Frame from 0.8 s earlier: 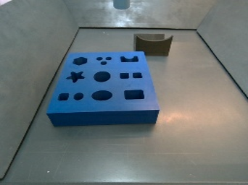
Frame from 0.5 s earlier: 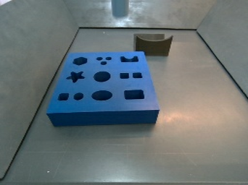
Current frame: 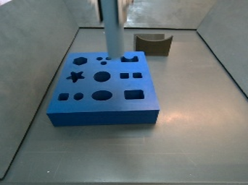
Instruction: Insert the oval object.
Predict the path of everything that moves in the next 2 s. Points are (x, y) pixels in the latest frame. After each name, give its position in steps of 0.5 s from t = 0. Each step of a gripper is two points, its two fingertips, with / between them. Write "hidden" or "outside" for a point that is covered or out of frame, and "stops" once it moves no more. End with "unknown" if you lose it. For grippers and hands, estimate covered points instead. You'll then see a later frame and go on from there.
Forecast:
light blue oval peg: (112, 27) (108, 59) (104, 67) (101, 76) (97, 87)
robot gripper: (101, 22)/(121, 25) (95, 56)/(113, 63) (97, 64)/(107, 72) (98, 73)/(101, 83) (97, 83)/(95, 94)

